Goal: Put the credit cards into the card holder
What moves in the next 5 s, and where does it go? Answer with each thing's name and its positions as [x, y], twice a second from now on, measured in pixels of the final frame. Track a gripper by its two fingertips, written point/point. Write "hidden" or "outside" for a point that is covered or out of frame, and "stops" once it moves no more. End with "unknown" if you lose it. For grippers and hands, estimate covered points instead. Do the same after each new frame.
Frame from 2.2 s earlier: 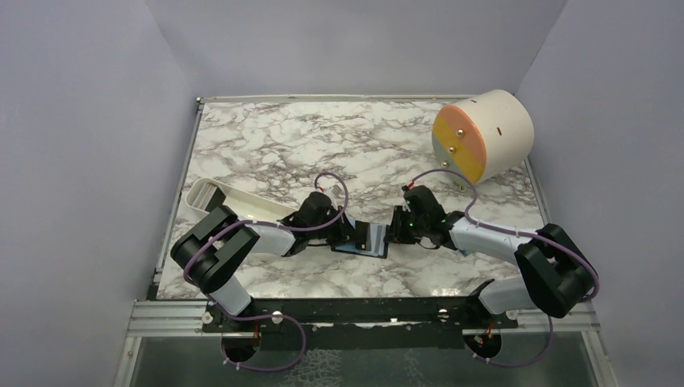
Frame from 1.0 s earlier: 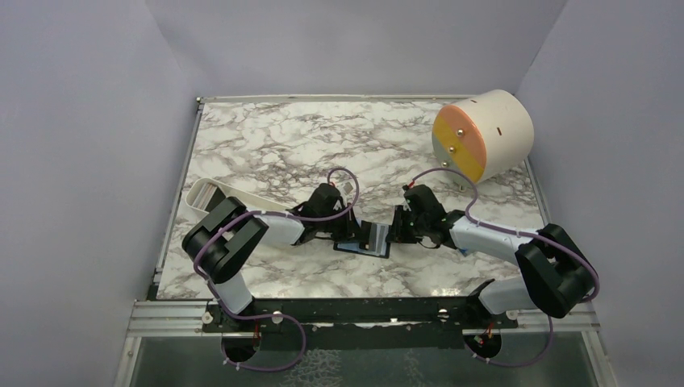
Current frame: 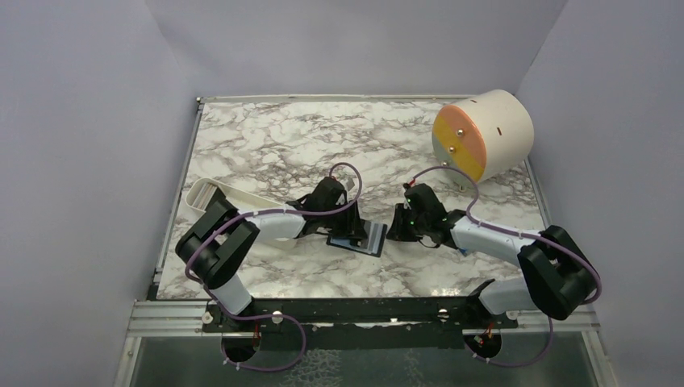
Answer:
black credit card: [361, 233] [360, 230] [362, 231] [367, 233] [375, 232] stops
robot's left gripper: [357, 236]/[366, 235] [353, 228]/[363, 227] [353, 224]/[364, 224] [357, 229]/[366, 229] [366, 233]/[373, 233] [370, 228]/[380, 229] [330, 201]/[344, 203] [260, 181]/[277, 183] [218, 181]/[236, 182] [200, 188]/[221, 190] [200, 192]/[221, 194]
robot's right gripper: [387, 236]/[392, 236] [387, 235]/[391, 235] [386, 233]/[390, 234] [384, 234]/[388, 234] [385, 229]/[388, 229] [391, 226]/[397, 227] [389, 220]/[396, 220] [385, 221]/[392, 220] stops

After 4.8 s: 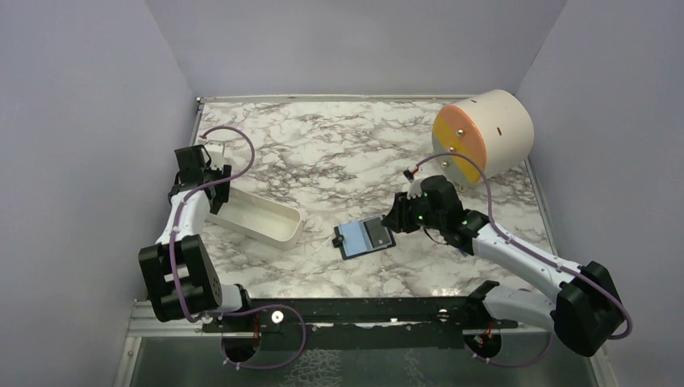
black credit card: [216, 200] [216, 200] [216, 200] hidden hidden hidden hidden hidden hidden [234, 180] [276, 186]
long white tray: [245, 213] [245, 213] [243, 212] [240, 211] [238, 211] [236, 211] [234, 210] [231, 209] stops
robot's left gripper: [199, 190]/[220, 192] [199, 194]/[218, 197] [199, 193]/[214, 196] [199, 194]/[211, 196] [195, 194]/[208, 197] [193, 193]/[204, 195] [196, 194]/[201, 195] [201, 191]/[201, 191] [207, 183]/[207, 183] [222, 172]/[222, 172] [275, 174]/[275, 174]
robot's right gripper: [382, 222]/[388, 220] [382, 222]/[389, 220] [382, 221]/[389, 220] [383, 221]/[389, 219] [383, 221]/[389, 219] [383, 221]/[389, 219] [383, 221]/[389, 219] [383, 221]/[389, 219] [383, 221]/[389, 219] [381, 220]/[387, 219] [368, 209]/[373, 208]

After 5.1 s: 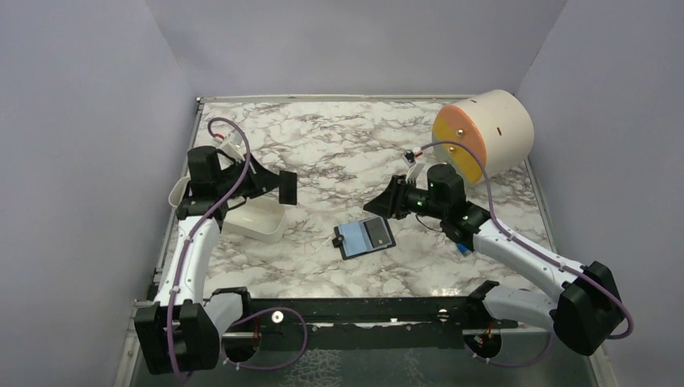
black credit card: [287, 187] [318, 203] [332, 208] [345, 212] [357, 217] [363, 224] [366, 221] stops
robot's left gripper: [284, 178]/[284, 178] [315, 194]/[315, 194] [331, 197]/[331, 197] [332, 203]/[335, 201] [327, 217]/[334, 215] [330, 233]/[342, 232] [334, 241]/[347, 241] stops
robot's right gripper: [364, 207]/[369, 206] [352, 203]/[356, 202] [346, 205]/[349, 205] [346, 206]/[347, 206] [360, 210]/[361, 209] [368, 219]/[369, 219] [372, 213]/[373, 213] stops

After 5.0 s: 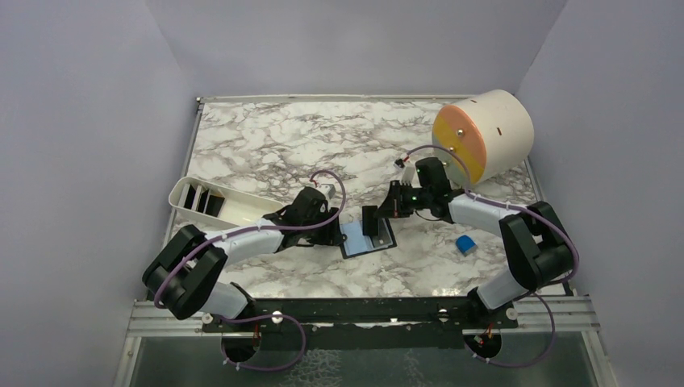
black credit card: [370, 220] [371, 220] [371, 222] [370, 224] [370, 231] [370, 236] stops
robot's right gripper: [375, 215]/[376, 215] [376, 214]/[377, 214] [376, 216]/[376, 216] [375, 219]/[376, 219] [375, 227]/[376, 227] [374, 232]/[375, 232] [373, 233]/[374, 233] [372, 227]/[381, 228] [373, 230]/[383, 231] [367, 233]/[377, 234] [362, 235]/[371, 235]

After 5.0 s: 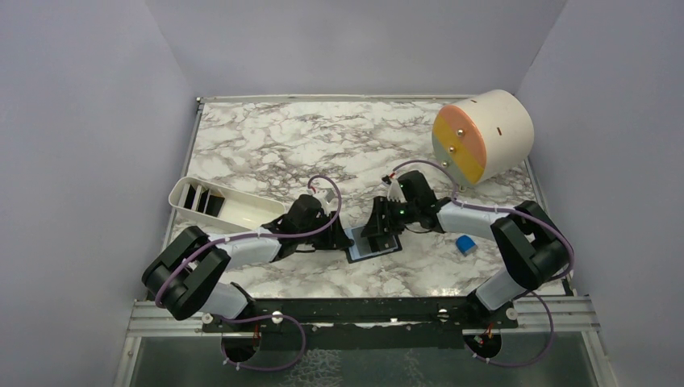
black credit card: [385, 237] [385, 237] [386, 237] [387, 242] [387, 242] [384, 242] [384, 242] [382, 244] [378, 247] stops
robot's left gripper: [342, 243]/[351, 243] [343, 243]/[351, 243] [344, 243]/[352, 243] [343, 245]/[352, 245] [342, 242]/[356, 246] [343, 241]/[344, 241] [348, 235]/[348, 235] stops
robot's right gripper: [362, 235]/[371, 235] [363, 235]/[374, 235] [363, 235]/[371, 235] [366, 239]/[373, 238] [367, 234]/[374, 233] [368, 234]/[376, 233] [362, 244]/[374, 241] [358, 248]/[372, 243] [352, 253]/[366, 247] stops

